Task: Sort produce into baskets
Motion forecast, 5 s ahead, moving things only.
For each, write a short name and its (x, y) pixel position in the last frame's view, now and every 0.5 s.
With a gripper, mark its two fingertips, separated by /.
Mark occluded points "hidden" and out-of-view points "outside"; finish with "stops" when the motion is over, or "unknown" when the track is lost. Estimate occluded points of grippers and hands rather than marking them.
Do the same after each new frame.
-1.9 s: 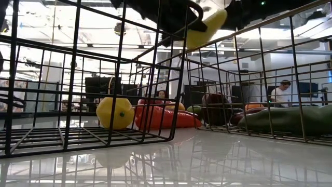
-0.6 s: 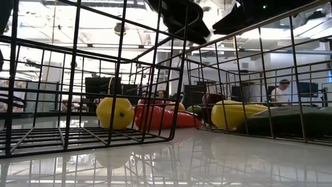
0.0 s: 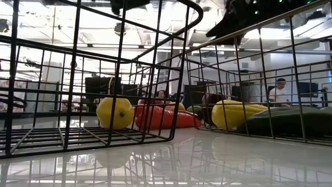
yellow lemon: hidden hidden hidden hidden hidden hidden (199, 49) (156, 65) (114, 80) (6, 106) (1, 109)
robot's left gripper: (150, 0)/outside (127, 20)/(134, 15) (130, 31)/(135, 26) (130, 32)/(136, 27) (129, 32)/(135, 27) (125, 29)/(130, 24) (127, 30)/(131, 24) (124, 16)/(125, 6) (122, 18)/(123, 9) (122, 20)/(123, 11) (122, 24)/(123, 14)
robot's right gripper: (206, 36)/(208, 45) (199, 67)/(205, 70) (204, 100)/(213, 99) (207, 106)/(214, 106) (208, 120)/(215, 120) (209, 110)/(215, 110) (184, 44)/(183, 53) (147, 6)/(142, 23) (100, 16)/(98, 35) (131, 22)/(130, 35) (169, 80)/(176, 83)

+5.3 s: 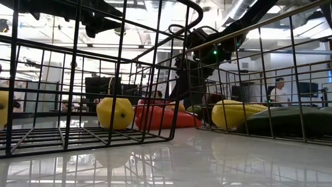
beige tapered vegetable: hidden hidden hidden (177, 60) hidden hidden (228, 37) hidden hidden hidden hidden
robot's right gripper: (170, 100)/(177, 101) (169, 112)/(176, 110) (171, 112)/(176, 111) (172, 79)/(175, 80) outside outside/(201, 12) (233, 25)/(222, 45) (225, 36)/(217, 51) (196, 74)/(197, 78) (188, 71)/(188, 76) (193, 56)/(193, 61)

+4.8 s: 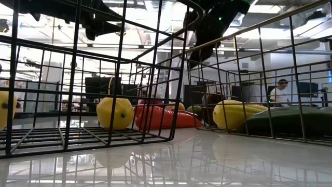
black wire basket: (88, 83) (88, 83) (88, 83) (88, 83) (88, 83) (88, 83) (87, 83) (83, 83) stops
robot's left gripper: (122, 29)/(124, 20) (122, 34)/(125, 25) (144, 64)/(148, 56) (153, 69)/(157, 66) (158, 60)/(163, 55) (168, 63)/(172, 57) (161, 94)/(161, 95) (164, 93)/(163, 94) (160, 92)/(159, 95) (161, 101)/(167, 101) (148, 112)/(153, 116)
robot's right gripper: (189, 63)/(189, 68) (203, 49)/(204, 55) (208, 24)/(208, 32) (210, 25)/(210, 31) (208, 25)/(208, 31) (208, 25)/(207, 30) (208, 26)/(208, 31) (209, 27)/(208, 33) (209, 27)/(208, 32) (209, 27)/(208, 32) (207, 33)/(207, 38)

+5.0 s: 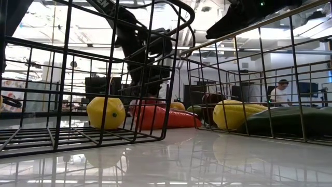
red tomato: (142, 110) (126, 110) (117, 110) (116, 110) (117, 110) (123, 110) (119, 110) hidden hidden hidden hidden
robot's left gripper: (149, 112)/(155, 115) (142, 114)/(144, 117) (147, 105)/(149, 107) (137, 92)/(136, 94) (122, 90)/(120, 91) (123, 90)/(117, 92) (121, 103)/(114, 107) (114, 107)/(104, 111) (112, 107)/(100, 111) (112, 107)/(100, 111) (107, 112)/(95, 118)

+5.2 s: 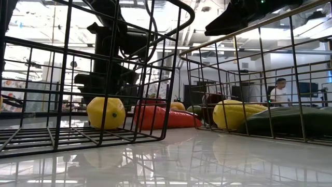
red tomato: hidden hidden (133, 57) (114, 4) (52, 94) (34, 97) (16, 100) (8, 101) stops
robot's left gripper: (108, 112)/(96, 118) (112, 111)/(103, 115) (139, 66)/(136, 62) (131, 26)/outside (100, 41)/(79, 14) (139, 48)/(131, 45) (156, 78)/(156, 75) (160, 95)/(160, 94) (154, 106)/(153, 107) (153, 106)/(154, 107) (159, 102)/(162, 103)

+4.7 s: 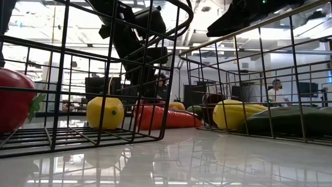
red tomato: (151, 109) (149, 109) (146, 109) (138, 108) (132, 107) (145, 56) (122, 26) (72, 80) (45, 103) (48, 105) (48, 105)
robot's left gripper: (155, 105)/(156, 106) (158, 106)/(161, 109) (159, 107)/(162, 111) (158, 112)/(159, 116) (153, 115)/(154, 120) (160, 73)/(163, 74) (137, 14)/outside (109, 49)/(93, 13) (139, 58)/(144, 40) (159, 90)/(163, 84) (161, 117)/(165, 111)

